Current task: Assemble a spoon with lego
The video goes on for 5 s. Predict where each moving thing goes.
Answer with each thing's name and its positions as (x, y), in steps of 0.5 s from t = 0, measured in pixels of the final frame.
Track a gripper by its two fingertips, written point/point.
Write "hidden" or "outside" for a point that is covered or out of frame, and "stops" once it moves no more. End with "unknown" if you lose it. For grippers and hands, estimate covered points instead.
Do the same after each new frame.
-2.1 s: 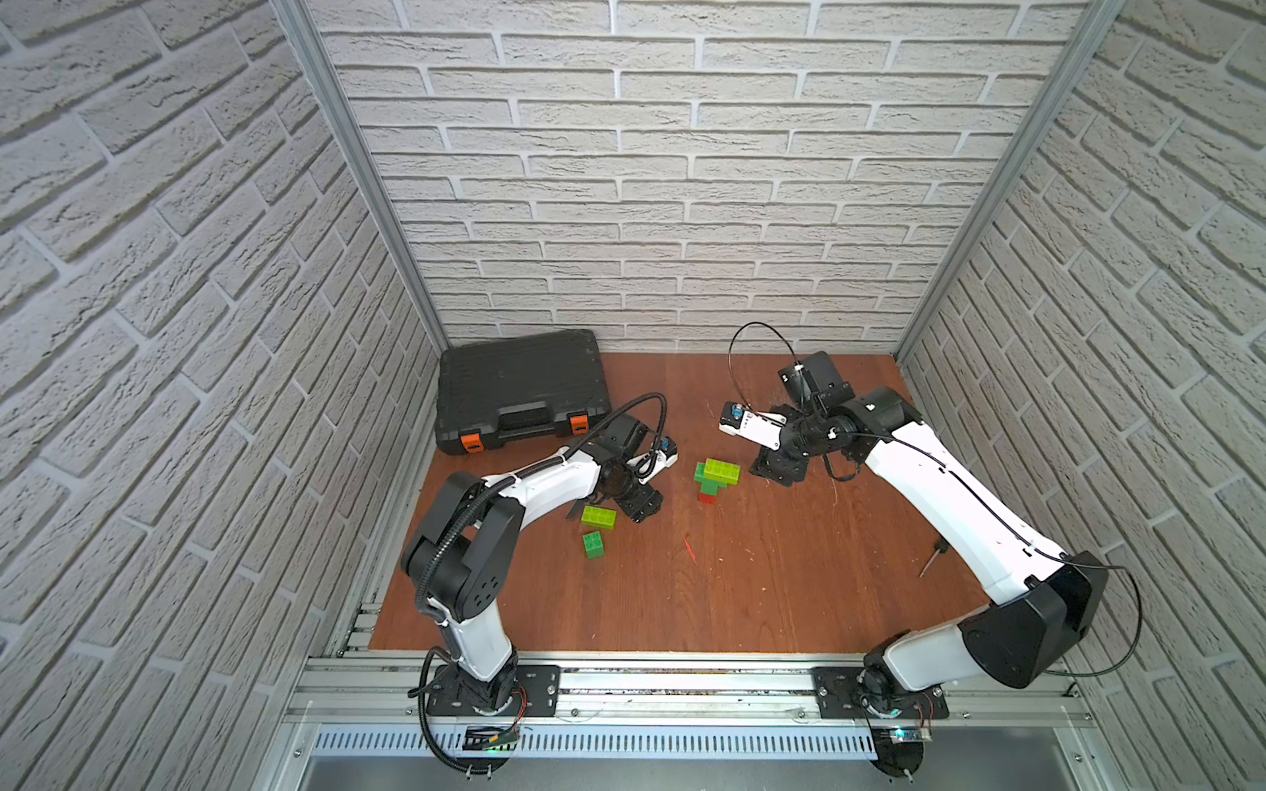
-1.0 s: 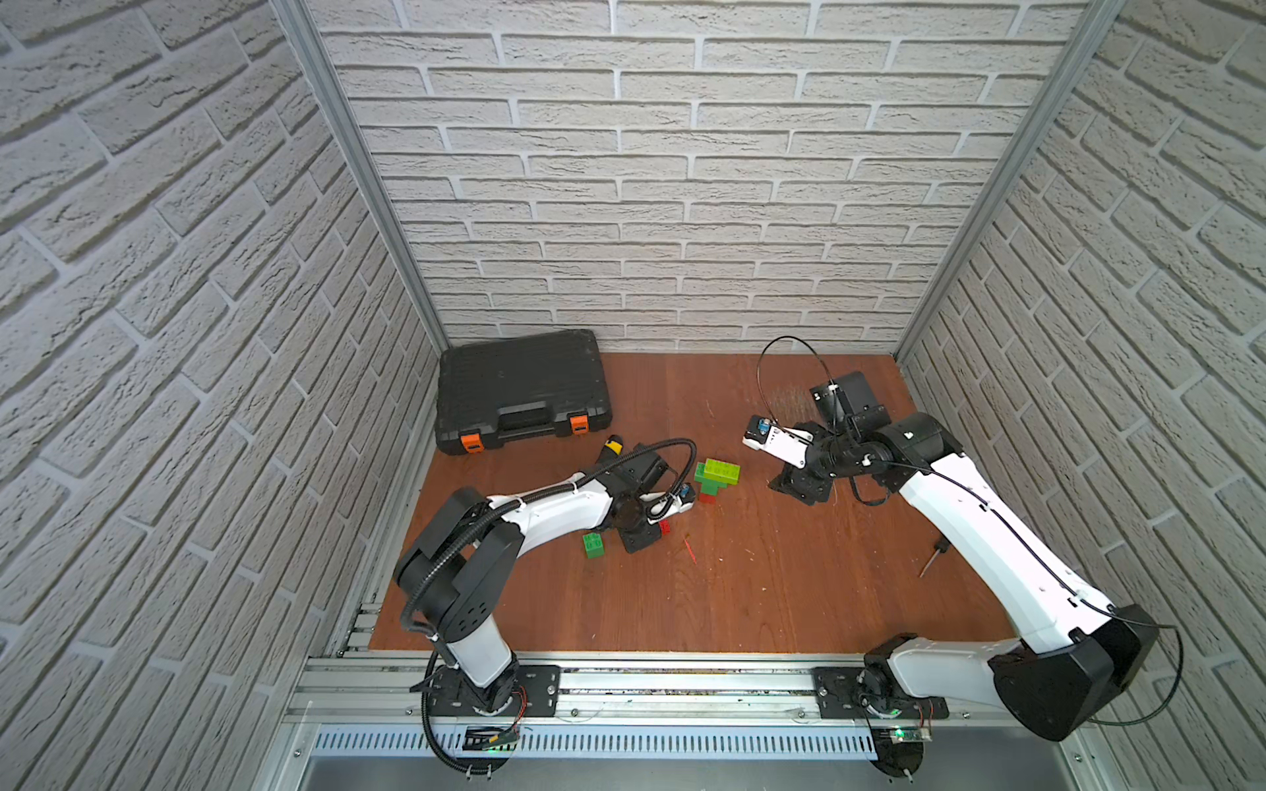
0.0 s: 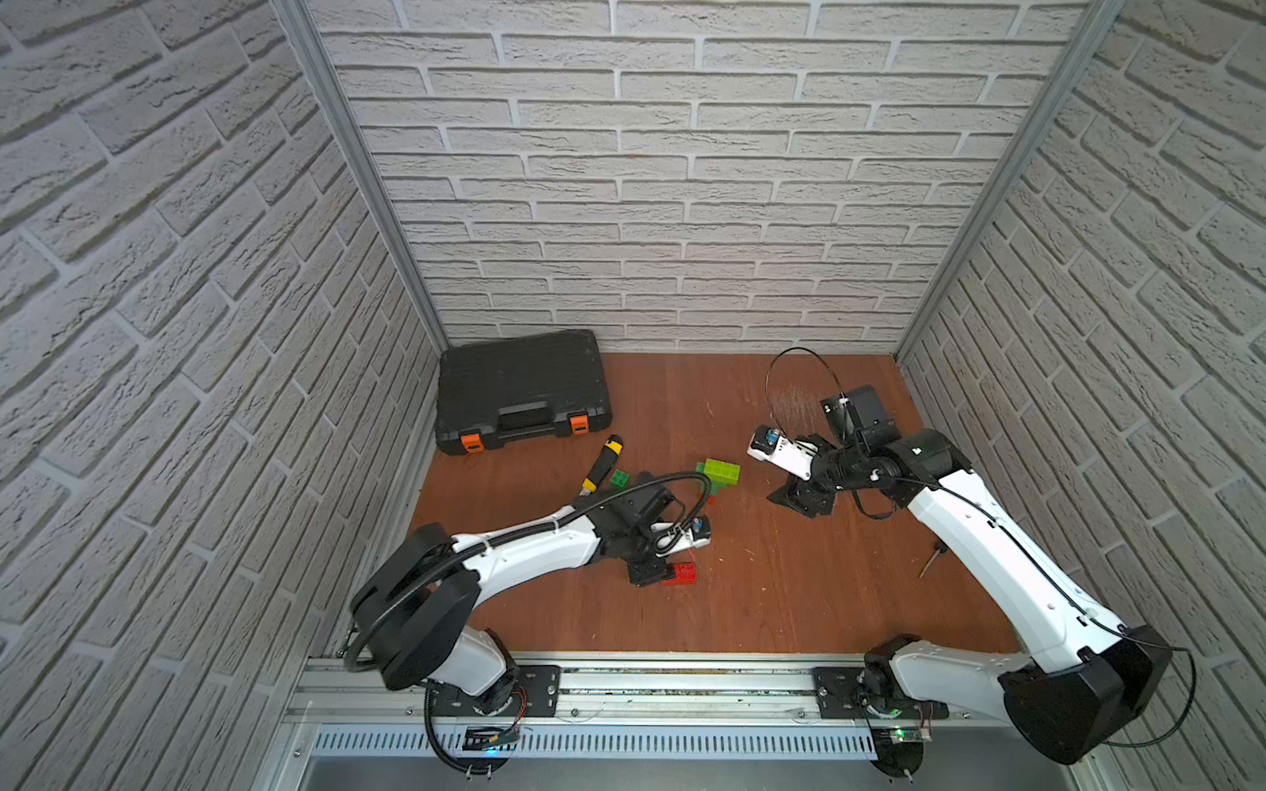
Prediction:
long red lego brick: (677, 573) (677, 573) (677, 573) (677, 573) (690, 547) (720, 490) (730, 464) stops
robot's left gripper: (664, 545)/(671, 575) (591, 485)/(615, 498) (574, 486)/(600, 495) (575, 487)/(601, 496) (580, 488)/(605, 497) (633, 463)/(655, 473) (658, 457)/(679, 465) (667, 456)/(687, 464) stops
robot's right gripper: (770, 498)/(781, 464) (697, 562)/(697, 527) (666, 585)/(665, 556) (670, 588)/(669, 564) (678, 574)/(677, 557) (724, 460)/(729, 444) (718, 465)/(721, 450) stops

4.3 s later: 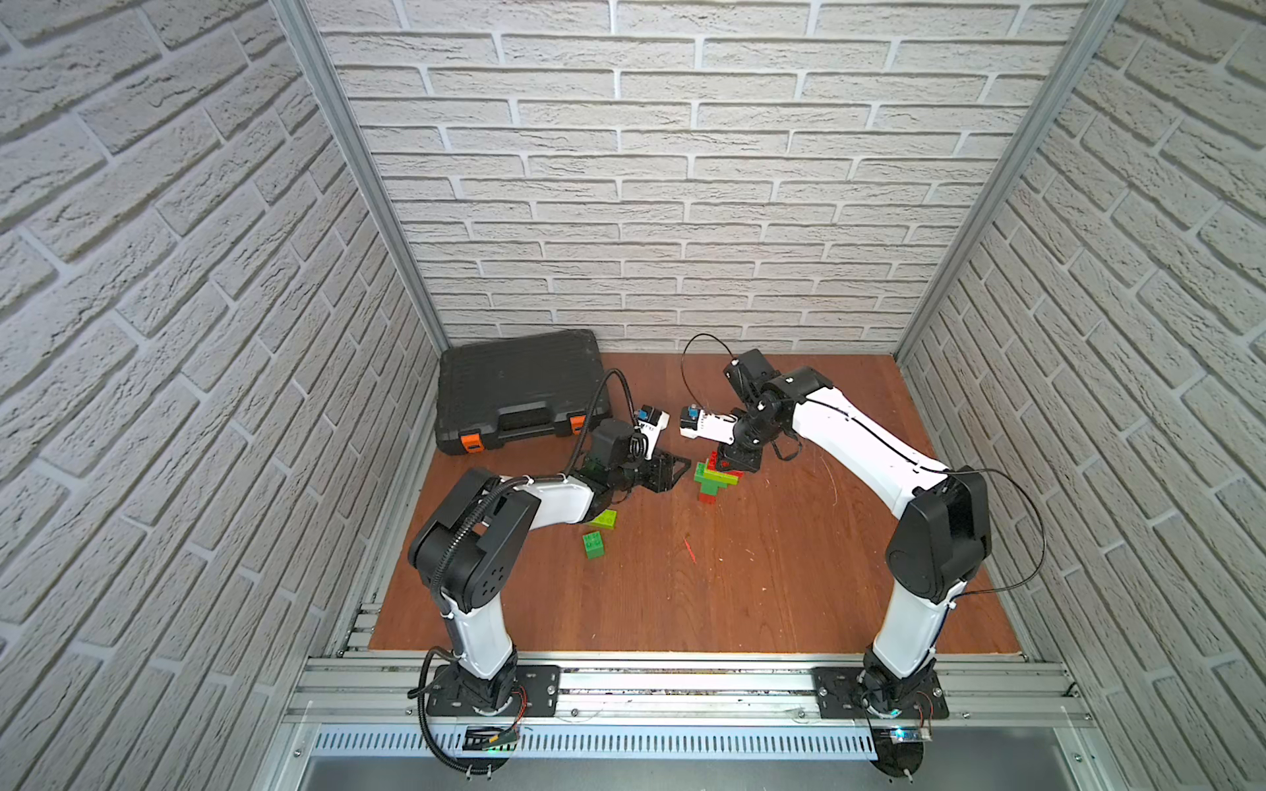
long red lego brick: (728, 463) (727, 463) (725, 464) (724, 465) (724, 466) (734, 473) (750, 484) (748, 477) (763, 478) (773, 486) (772, 486)
lime, green and red lego stack: (714, 481) (714, 481) (714, 481) (714, 481) (714, 481) (719, 486) (728, 492) (728, 488) (747, 490) (760, 500) (760, 499)
robot's left gripper: (672, 457)/(691, 464) (675, 458)/(693, 466) (677, 456)/(695, 464) (677, 457)/(696, 465) (678, 457)/(697, 465) (678, 457)/(697, 465) (678, 459)/(696, 467) (644, 468)/(663, 472) (611, 467)/(632, 470) stops
robot's right gripper: (719, 467)/(722, 454) (719, 467)/(722, 454) (718, 470)/(721, 456) (718, 471)/(721, 458) (716, 474)/(719, 461) (719, 486)/(723, 470) (722, 488)/(724, 475) (721, 484)/(723, 470) (740, 490)/(740, 474) (751, 502)/(751, 486) (751, 502)/(751, 487)

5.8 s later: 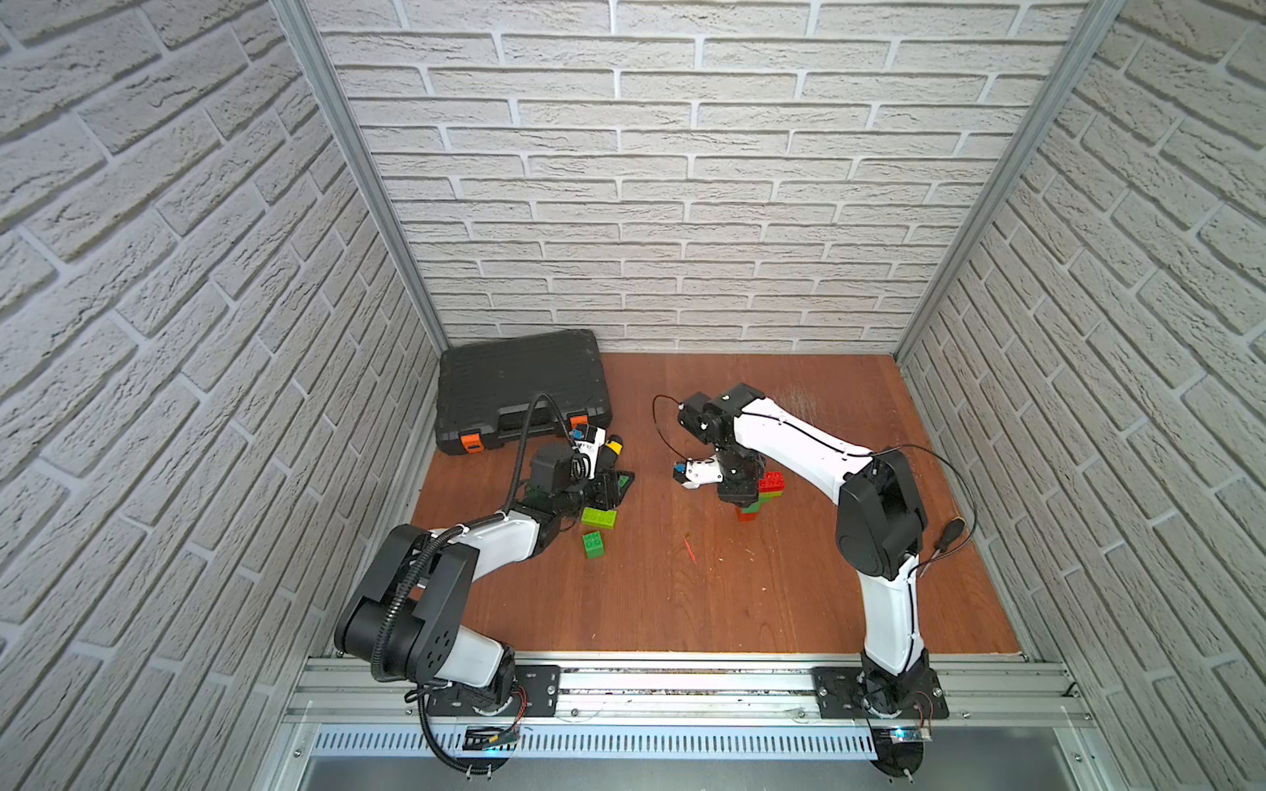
robot's left gripper: (611, 473)/(632, 476) (608, 476)/(632, 479) (592, 492)/(623, 498) (571, 540)/(606, 548) (589, 544)/(616, 547) (591, 540)/(606, 544) (641, 485)/(654, 496) (704, 483)/(710, 498) (719, 483)/(725, 498) (730, 474)/(735, 489) (739, 479)/(744, 494)
robot's right gripper: (745, 507)/(746, 484) (740, 511)/(742, 472) (716, 480)/(731, 431) (736, 432)/(774, 399) (742, 430)/(780, 399) (750, 427)/(791, 400) (787, 441)/(820, 458) (769, 467)/(789, 492) (757, 471)/(774, 495) stops

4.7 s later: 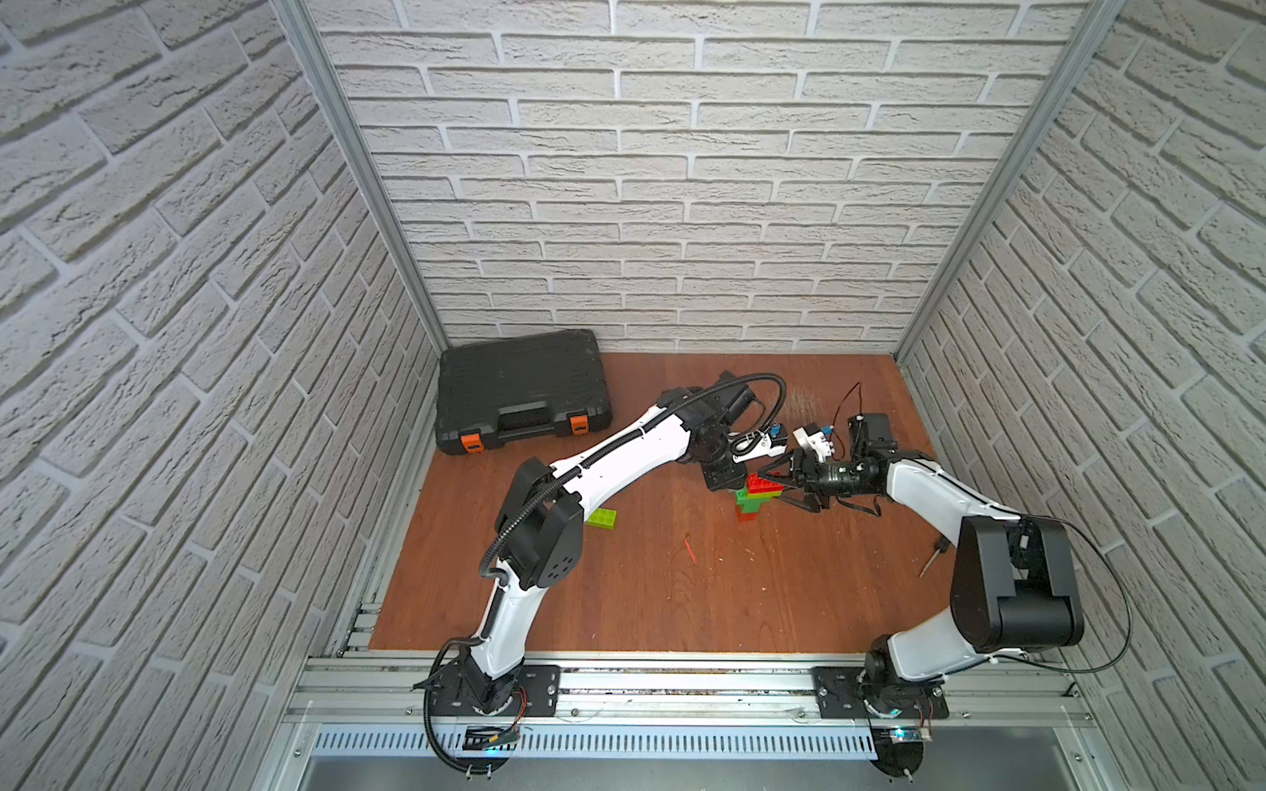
robot's left gripper: (737, 472)/(742, 487) (739, 480)/(744, 494) (737, 483)/(742, 498) (737, 483)/(740, 498) (736, 484)/(739, 499) (736, 484)/(740, 499) (739, 482)/(743, 498) (748, 474)/(753, 499) (748, 468)/(754, 500) (746, 452)/(754, 489) (648, 454)/(661, 487)

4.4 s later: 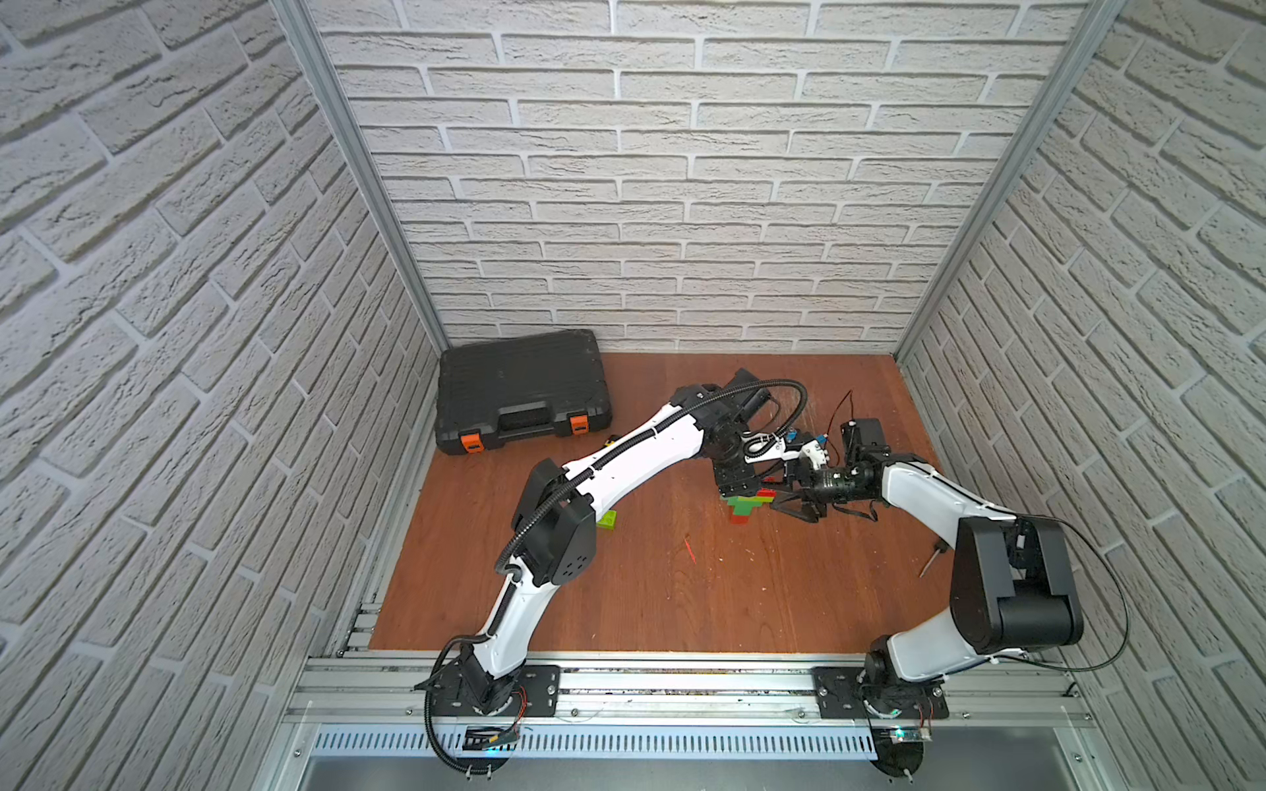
long lime lego brick: (597, 516) (597, 516) (597, 516) (598, 516) (612, 525) (658, 561) stops
robot's left gripper: (746, 458)/(753, 494) (689, 445)/(701, 481) (595, 500)/(601, 531) (596, 502)/(597, 530) (607, 514)/(606, 529) (660, 557)/(657, 574) (659, 525)/(659, 562) (555, 457)/(584, 478) (541, 460)/(572, 477) stops
robot's right gripper: (753, 483)/(769, 506) (762, 472)/(779, 494) (780, 441)/(802, 451) (784, 436)/(809, 443) (787, 440)/(812, 445) (788, 451)/(817, 443) (772, 463)/(802, 441) (656, 565)/(667, 523) (641, 575)/(650, 544) (650, 571)/(659, 545) (655, 573)/(660, 557)

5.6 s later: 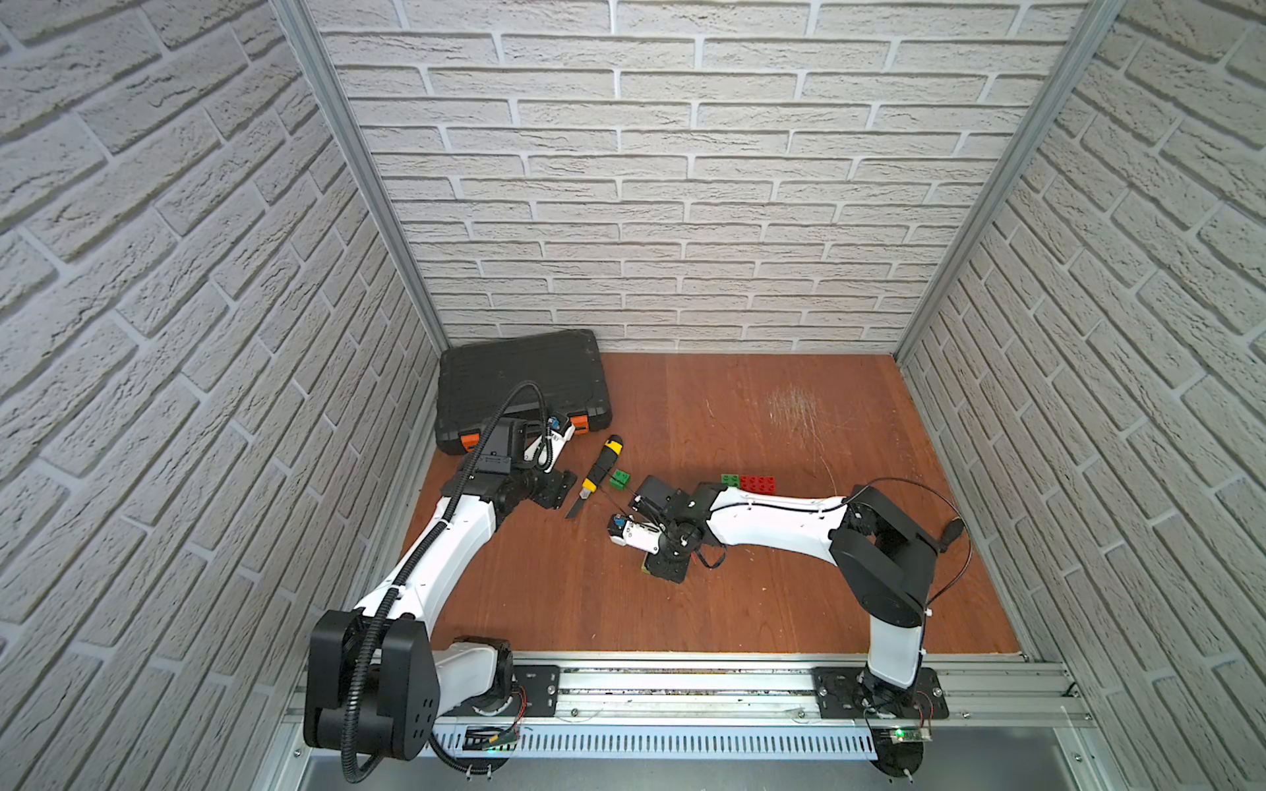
long lime lego brick: (659, 568) (678, 547) (753, 483) (783, 458) (782, 460) (781, 461) (781, 462) (780, 464) (772, 472) (761, 479) (758, 473)
robot's left gripper: (545, 463)/(574, 479) (566, 468)/(594, 489) (652, 474)/(675, 504) (696, 466)/(718, 496) (695, 462)/(717, 492) (695, 470)/(716, 502) (702, 479)/(722, 512) (702, 472)/(724, 502) (699, 464)/(723, 492) (693, 480)/(712, 511) (705, 472)/(722, 505)
robot's right gripper: (654, 575)/(659, 558) (663, 547)/(669, 532) (761, 462)/(772, 448) (782, 462)/(793, 450) (780, 464)/(790, 451) (779, 465)/(789, 452) (779, 465)/(789, 453) (777, 469)/(787, 456) (771, 475)/(780, 463) (753, 488)/(759, 474) (752, 480)/(756, 466)

